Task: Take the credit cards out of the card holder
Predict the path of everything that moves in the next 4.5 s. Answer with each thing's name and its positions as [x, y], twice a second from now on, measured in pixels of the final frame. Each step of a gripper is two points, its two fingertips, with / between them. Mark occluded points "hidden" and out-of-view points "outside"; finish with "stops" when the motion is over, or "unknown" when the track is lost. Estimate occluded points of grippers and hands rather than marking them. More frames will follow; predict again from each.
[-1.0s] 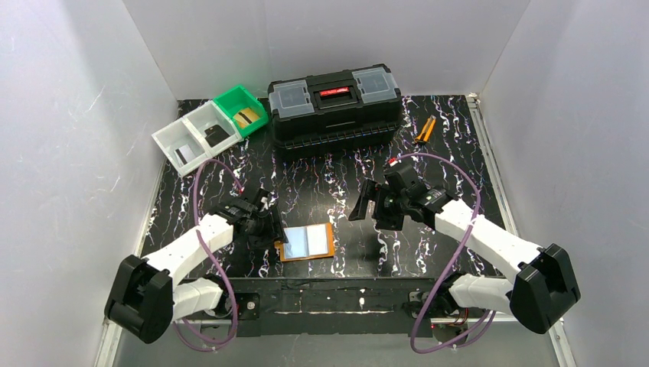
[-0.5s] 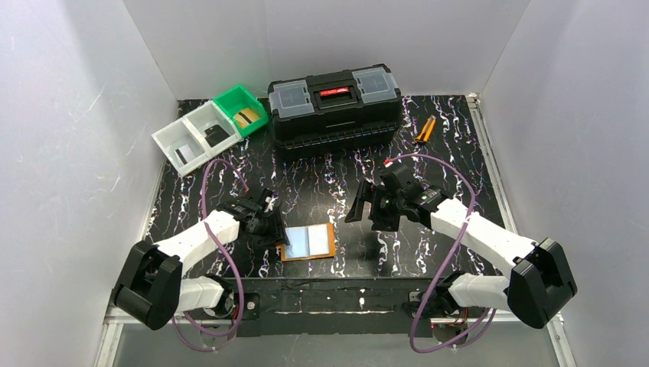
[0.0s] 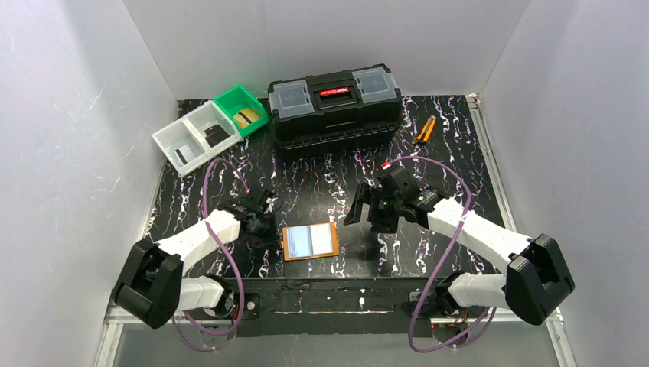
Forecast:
orange card holder: [310, 241] [316, 238] [326, 238] stops
robot's left gripper: [279, 247]/[281, 247] [283, 236]/[284, 236] [300, 235]/[301, 235] [309, 229]/[310, 229] [304, 230]/[306, 230] [321, 229]/[323, 229] [325, 227]/[344, 228] [332, 225]/[358, 227] [338, 229]/[363, 230] [325, 194]/[351, 194]
robot's right gripper: [345, 221]/[369, 229] [342, 223]/[367, 231] [343, 233]/[353, 237] [346, 238]/[351, 240] [349, 241]/[352, 242] [337, 241]/[337, 241] [340, 237]/[341, 238] [354, 234]/[356, 235] [362, 236]/[365, 237] [348, 213]/[372, 220]

